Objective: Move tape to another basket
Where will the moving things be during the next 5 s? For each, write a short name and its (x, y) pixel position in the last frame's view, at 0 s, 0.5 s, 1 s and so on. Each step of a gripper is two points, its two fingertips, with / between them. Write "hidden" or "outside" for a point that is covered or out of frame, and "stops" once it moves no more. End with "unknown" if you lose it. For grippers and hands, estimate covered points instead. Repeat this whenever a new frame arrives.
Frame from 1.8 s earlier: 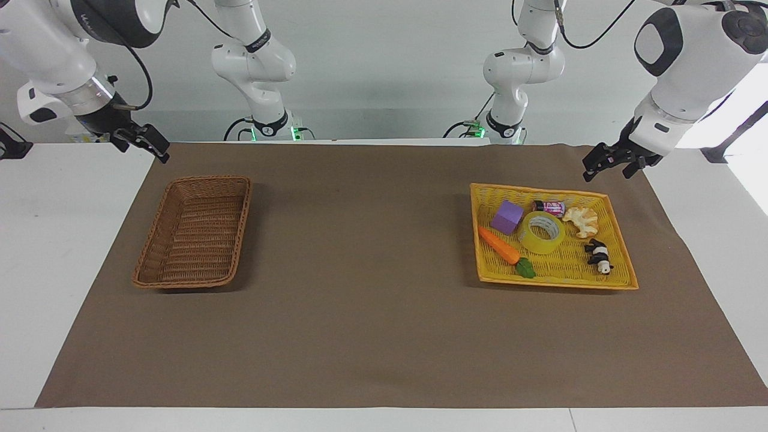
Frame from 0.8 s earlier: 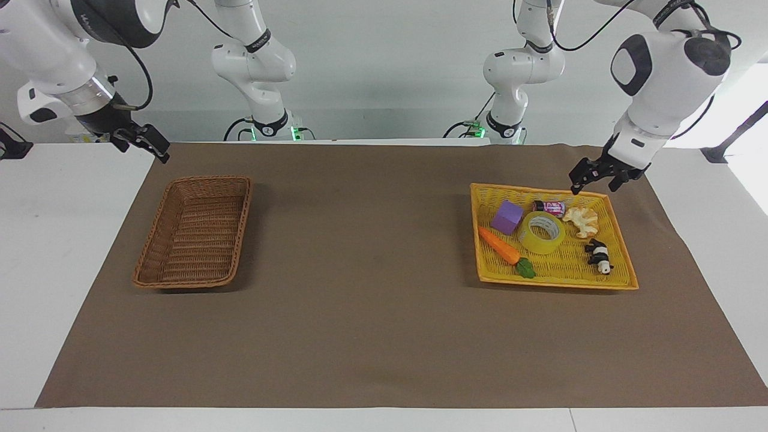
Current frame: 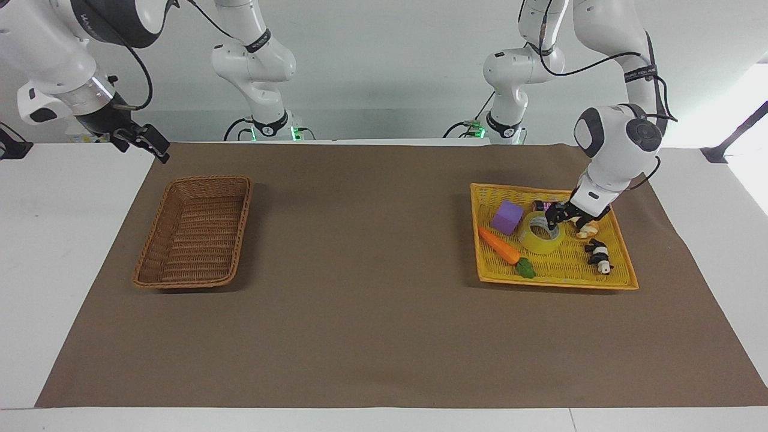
yellow tape roll: (541, 233) (541, 233) (540, 232) (540, 232) (508, 211) (463, 187) (406, 172) (395, 165) stops
left gripper: (166, 161)/(125, 150) (166, 161)/(125, 150) (166, 161)/(125, 150) (166, 161)/(125, 150) (166, 161)/(125, 150) (166, 160)/(125, 150) (169, 157)/(128, 148) (178, 155)/(138, 151) (198, 152)/(168, 159) (256, 145)/(237, 166) (333, 144)/(312, 171)
right gripper: (550, 228)/(580, 228) (549, 232)/(571, 232) (551, 233)/(562, 234) (551, 233)/(562, 234) (519, 211)/(530, 212) (475, 188)/(485, 187) (418, 173)/(428, 171) (407, 166)/(416, 164) stops

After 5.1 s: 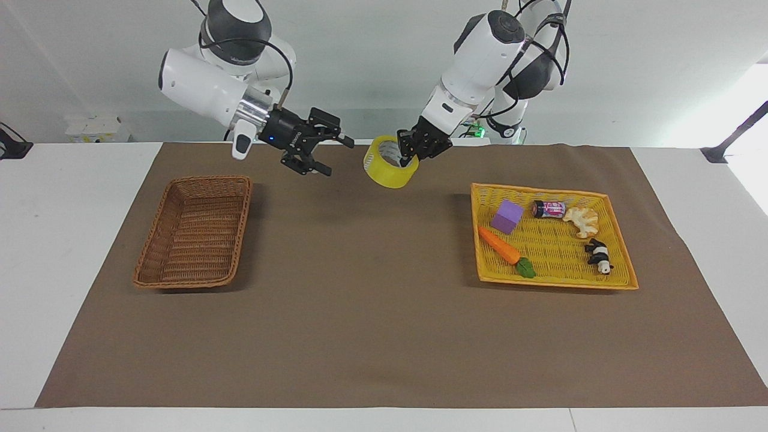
yellow tape roll: (391, 162) (391, 162) (391, 162) (391, 162) (391, 162) (391, 162) (386, 163) (345, 168) (254, 171) (211, 195) (208, 210)
left gripper: (353, 145)/(330, 173) (382, 141)/(360, 169) (385, 145)/(364, 172) (385, 148)/(366, 170) (384, 151)/(367, 163) (384, 151)/(367, 163) (379, 153)/(362, 165) (336, 157)/(321, 169) (243, 162)/(230, 173) (201, 186)/(188, 196) (199, 204)/(185, 211)
right gripper: (403, 163)/(413, 161) (403, 163)/(413, 161) (403, 163)/(413, 161) (403, 163)/(413, 161) (403, 163)/(413, 161) (401, 162)/(416, 161) (419, 166)/(448, 168) (500, 185)/(534, 182) (595, 196)/(629, 194) (606, 197)/(638, 193) (586, 190)/(625, 188)

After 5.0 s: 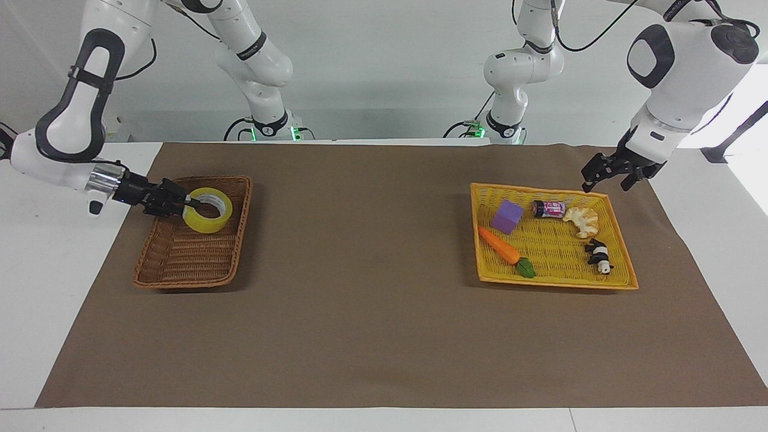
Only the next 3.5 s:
yellow tape roll: (208, 210) (205, 212) (197, 214) (192, 219) stops
left gripper: (199, 204)/(185, 211) (198, 204)/(183, 213) (193, 199)/(170, 216) (180, 190)/(155, 208) (184, 166)/(148, 178) (175, 143)/(129, 147) (166, 149)/(120, 149) (166, 152)/(120, 152)
right gripper: (586, 190)/(625, 188) (588, 172)/(627, 170) (574, 172)/(616, 172) stops

